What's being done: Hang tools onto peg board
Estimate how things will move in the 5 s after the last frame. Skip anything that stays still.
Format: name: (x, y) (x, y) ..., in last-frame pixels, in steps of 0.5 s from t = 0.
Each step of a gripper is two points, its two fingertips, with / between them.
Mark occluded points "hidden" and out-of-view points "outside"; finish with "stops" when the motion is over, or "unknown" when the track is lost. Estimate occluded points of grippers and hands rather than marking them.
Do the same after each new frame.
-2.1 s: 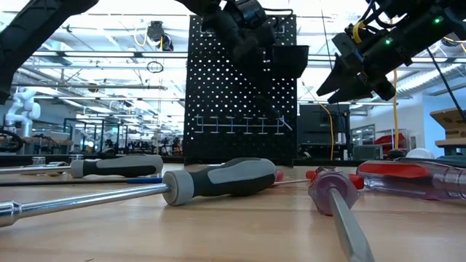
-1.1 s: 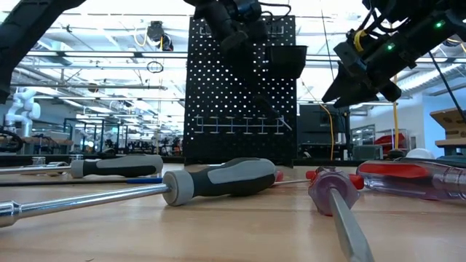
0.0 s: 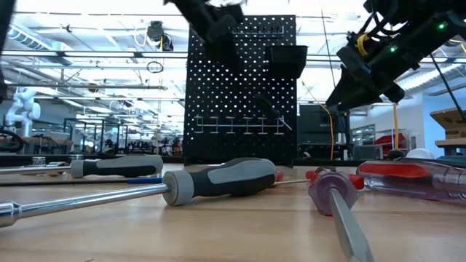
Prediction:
robot's left gripper: (237, 70)/(240, 68) (252, 72)/(255, 69) (252, 79)/(255, 77) (254, 91)/(259, 89) (259, 89)/(267, 88) (259, 89)/(270, 91) (256, 90)/(267, 91) (257, 96)/(268, 97) (257, 97)/(267, 99) (259, 100)/(266, 102) (259, 100)/(263, 101)

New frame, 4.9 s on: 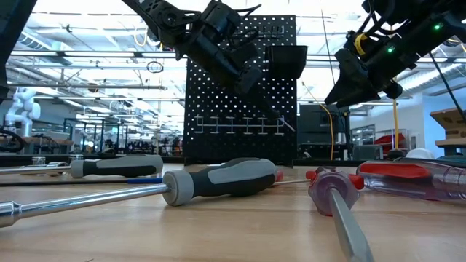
black-handled screwdriver: (273, 113) (267, 108) (262, 95) (262, 96) (266, 103) stops
robot's left gripper: (260, 101)/(263, 102) (253, 92)/(256, 93) (249, 77)/(252, 77) (246, 78)/(248, 77) (252, 83)/(254, 82) (250, 77)/(252, 76) (252, 82)/(253, 81) (255, 83)/(255, 82) (252, 84)/(253, 84) stops
robot's right gripper: (327, 102)/(337, 106) (327, 103)/(337, 106) (327, 103)/(337, 106) (326, 103)/(336, 107) (326, 103)/(336, 107) (326, 103)/(336, 107) (325, 108)/(335, 111) (321, 108)/(331, 112) (321, 99)/(332, 104) (300, 114)/(300, 114) (291, 122)/(291, 122)

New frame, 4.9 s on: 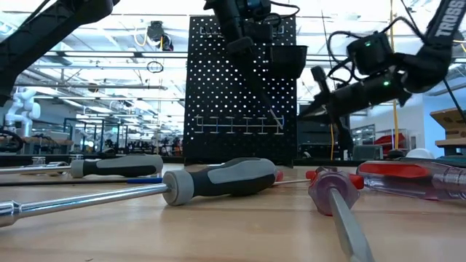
robot's left gripper: (252, 85)/(252, 84) (252, 85)/(252, 85) (252, 85)/(252, 85) (252, 85)/(252, 85) (250, 86)/(250, 85) (251, 85)/(251, 85) (249, 86)/(249, 86) (249, 84)/(248, 84) (251, 82)/(251, 83) (252, 80)/(253, 82) (243, 78)/(244, 82)
robot's right gripper: (294, 120)/(294, 120) (291, 124)/(291, 124) (285, 120)/(285, 120) (287, 127)/(287, 127) (278, 129)/(278, 129) stops

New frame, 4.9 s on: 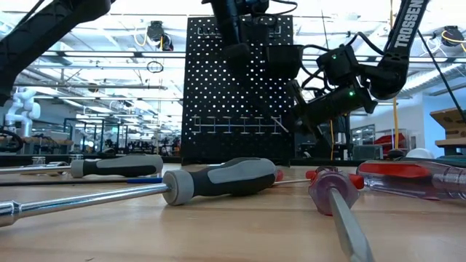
black-handled screwdriver: (267, 112) (268, 112) (267, 112) (267, 112) (267, 112) (268, 113) (268, 113) (271, 112) (277, 113) (281, 114) (282, 113)
robot's left gripper: (244, 79)/(244, 84) (249, 79)/(251, 79) (247, 85)/(250, 84) (230, 79)/(233, 73) (208, 58)/(216, 52) (228, 87)/(241, 61) (241, 99)/(257, 82) (252, 106)/(268, 91) (259, 111)/(275, 97) (264, 111)/(274, 103) (267, 107)/(275, 101)
robot's right gripper: (278, 130)/(278, 130) (278, 130)/(278, 130) (277, 130)/(277, 130) (276, 130)/(276, 130) (276, 130)/(276, 130) (276, 130)/(276, 130) (276, 130)/(276, 130) (275, 130)/(275, 130) (272, 128)/(272, 128) (272, 129)/(272, 129) (292, 129)/(292, 129)

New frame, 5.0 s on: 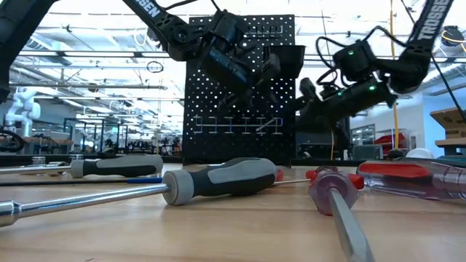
robot's left gripper: (267, 107)/(275, 101) (248, 85)/(256, 81) (199, 85)/(206, 84) (200, 85)/(208, 82) (201, 84)/(209, 81) (201, 83)/(209, 81) (201, 83)/(209, 81) (202, 84)/(209, 81) (203, 84)/(210, 81) stops
robot's right gripper: (292, 129)/(292, 129) (316, 103)/(317, 105) (304, 81)/(309, 89) (298, 94)/(307, 101) (288, 99)/(298, 104) (288, 106)/(299, 111) (284, 117)/(296, 125) (310, 119)/(320, 134) (303, 109)/(316, 116) (288, 109)/(299, 119) (277, 106)/(290, 115)

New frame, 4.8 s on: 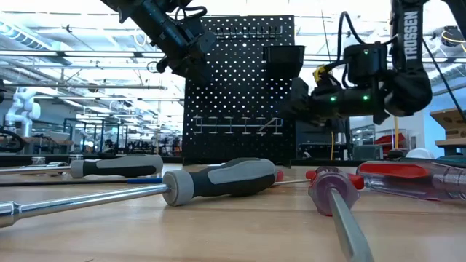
black-handled screwdriver: (283, 112) (283, 112) (285, 111) (289, 108) (287, 106) (283, 104) (284, 104) (284, 104) (285, 105) (285, 105) (284, 101)
black plastic bin: (284, 62) (284, 62) (284, 62) (284, 62) (284, 62) (281, 58) (280, 55) (280, 52) (280, 51) (279, 50) (278, 45)
robot's right gripper: (274, 106)/(287, 115) (279, 108)/(288, 114) (282, 103)/(286, 106) (291, 100)/(295, 103) (286, 95)/(290, 98) (280, 96)/(284, 98) (287, 93)/(290, 95) (286, 95)/(289, 96) (284, 102)/(287, 103) stops

